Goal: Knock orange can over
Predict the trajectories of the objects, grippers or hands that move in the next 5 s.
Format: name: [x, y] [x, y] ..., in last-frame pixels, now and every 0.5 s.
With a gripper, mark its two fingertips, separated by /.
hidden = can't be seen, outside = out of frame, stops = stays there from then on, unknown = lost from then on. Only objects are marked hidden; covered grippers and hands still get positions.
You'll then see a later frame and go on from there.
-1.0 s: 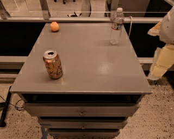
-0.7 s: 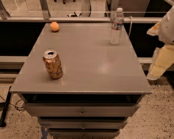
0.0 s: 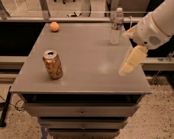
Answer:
orange soda can: [53, 65] [53, 65] [53, 65] [53, 65] [53, 65] [53, 65] [53, 65] [58, 60] [65, 54] [72, 48] [77, 47]
robot gripper: [122, 73]/[124, 35] [98, 73]/[104, 37] [81, 74]/[89, 41] [69, 75]/[78, 45] [60, 75]/[70, 48] [52, 74]/[62, 50] [48, 70]/[55, 56] [53, 66]/[60, 54] [61, 60]/[67, 48] [69, 53]/[73, 42] [74, 53]/[77, 41]

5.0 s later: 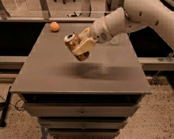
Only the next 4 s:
orange soda can: [77, 47] [86, 53] [98, 62] [102, 62] [104, 61] [103, 60] [102, 57] [102, 58] [102, 57]
robot gripper: [74, 53]/[77, 41] [85, 59]/[86, 48] [98, 68]/[96, 55] [102, 69]/[100, 56] [104, 68]/[102, 55] [105, 70]/[103, 53] [109, 78]/[105, 45] [114, 76]/[110, 42] [124, 71]/[121, 40]

